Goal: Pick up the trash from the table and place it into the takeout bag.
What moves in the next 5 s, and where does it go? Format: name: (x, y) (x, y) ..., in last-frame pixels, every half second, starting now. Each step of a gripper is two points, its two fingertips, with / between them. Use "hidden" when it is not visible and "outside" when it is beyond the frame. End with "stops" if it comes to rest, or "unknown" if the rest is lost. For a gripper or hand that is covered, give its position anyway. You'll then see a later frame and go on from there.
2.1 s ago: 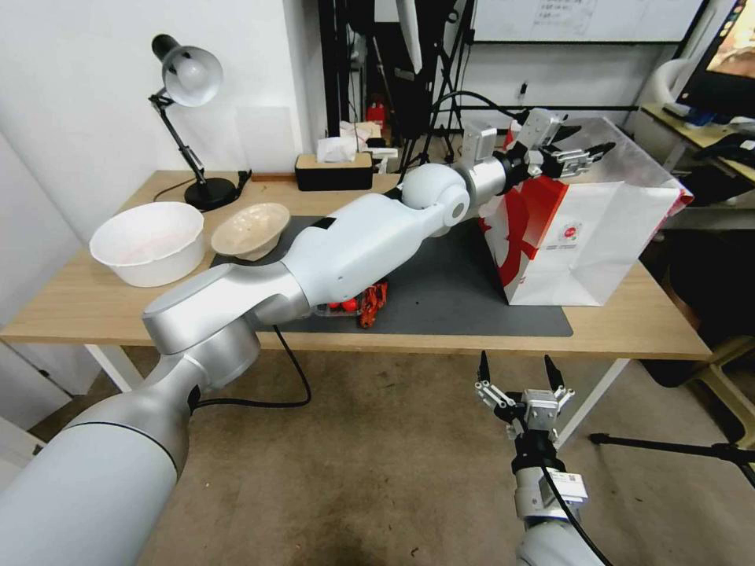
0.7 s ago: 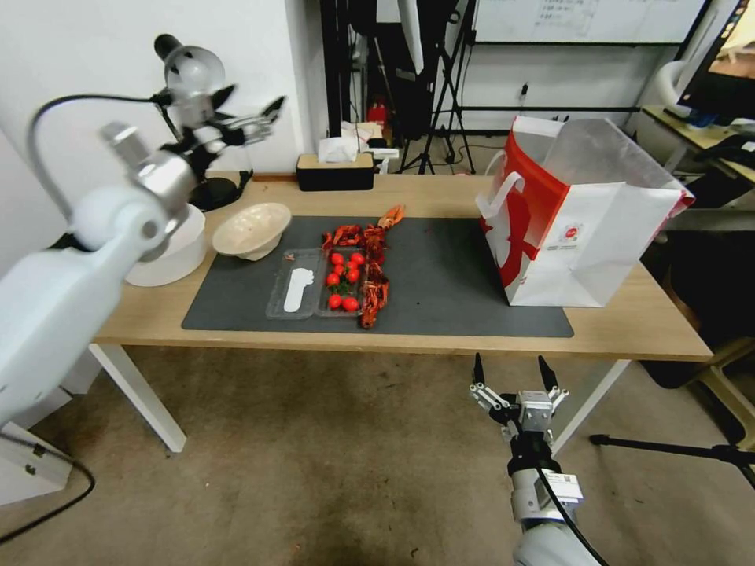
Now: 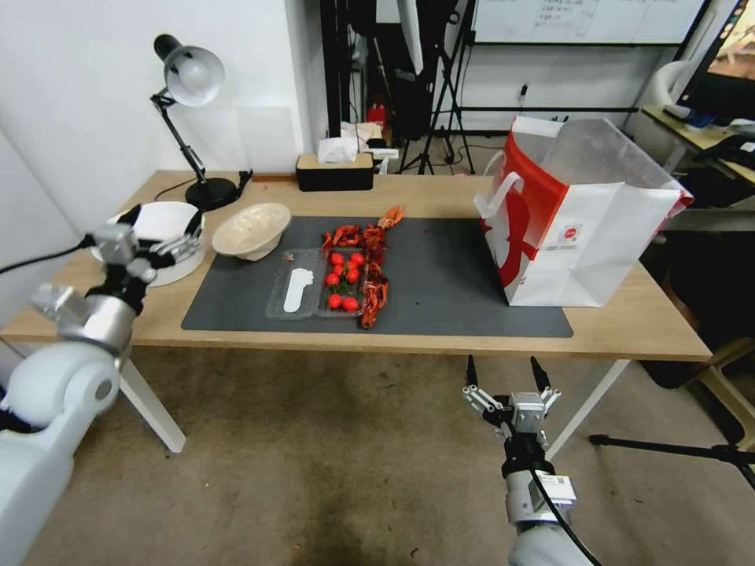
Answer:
beige paper bowl: (251, 231) (251, 231) (251, 231) (251, 231) (251, 231) (251, 231) (251, 231) (251, 231) (251, 231) (258, 217) (264, 204)
robot's left gripper: (134, 216)/(195, 220) (132, 288)/(192, 283) (135, 319)/(195, 313) (133, 333)/(193, 326) (153, 340)/(211, 337) (200, 265)/(250, 285) (211, 237)/(253, 266) (233, 233)/(265, 258) (241, 237)/(266, 260) (253, 241)/(259, 248) (263, 234)/(263, 234)

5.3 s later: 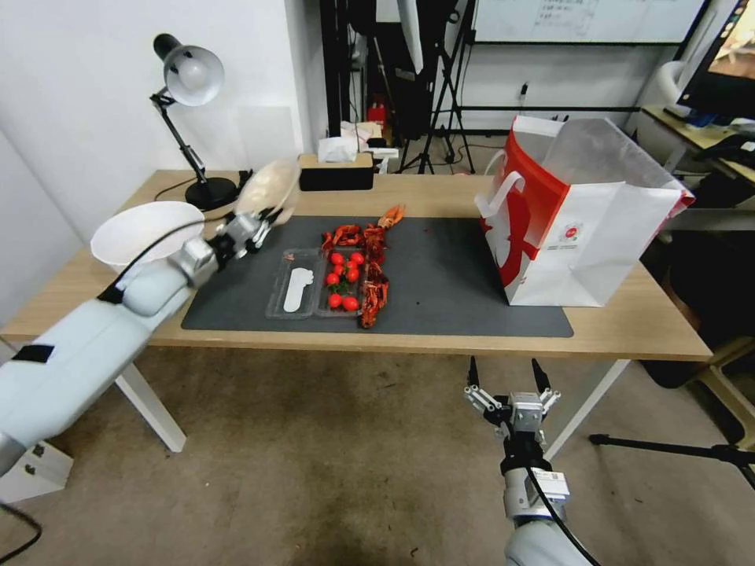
beige paper bowl: (268, 196) (376, 143) (488, 99) (582, 89) (621, 108) (626, 119) hidden hidden hidden hidden hidden
robot's left gripper: (287, 202)/(287, 202) (393, 149)/(393, 149) (496, 96)/(496, 96) (612, 85)/(612, 86) (635, 107)/(636, 107) (630, 118)/(642, 122) (585, 91)/(635, 102) (501, 104)/(557, 114) (380, 159)/(424, 165) (307, 192)/(350, 197) (251, 234)/(300, 242)
robot's right gripper: (534, 359)/(474, 356) (537, 358)/(478, 355) (539, 357)/(479, 353) (545, 355)/(484, 351) (547, 354)/(486, 349) (551, 356)/(489, 351) (551, 355)/(490, 349) (551, 354)/(489, 348) (546, 355)/(486, 350) (542, 356)/(482, 351) (536, 355)/(476, 351)

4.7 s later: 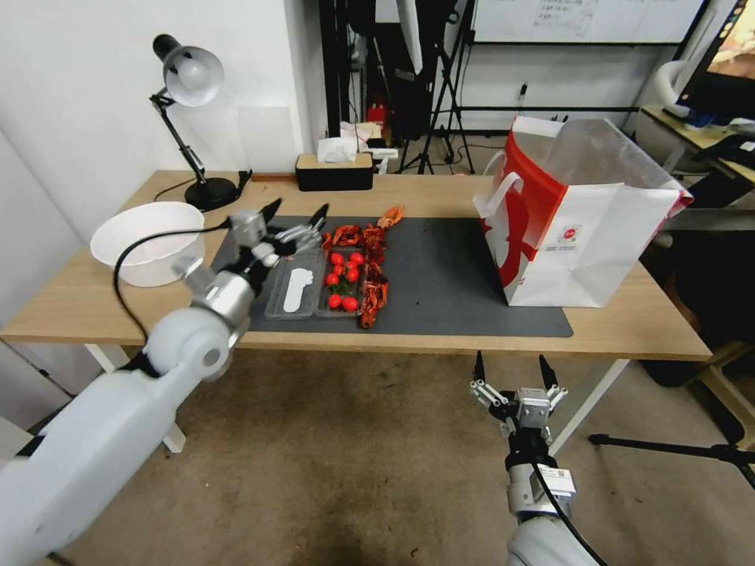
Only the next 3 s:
robot's left gripper: (277, 204)/(322, 210) (239, 240)/(291, 249) (209, 286)/(266, 295) (191, 322)/(249, 327) (187, 338)/(243, 345) stops

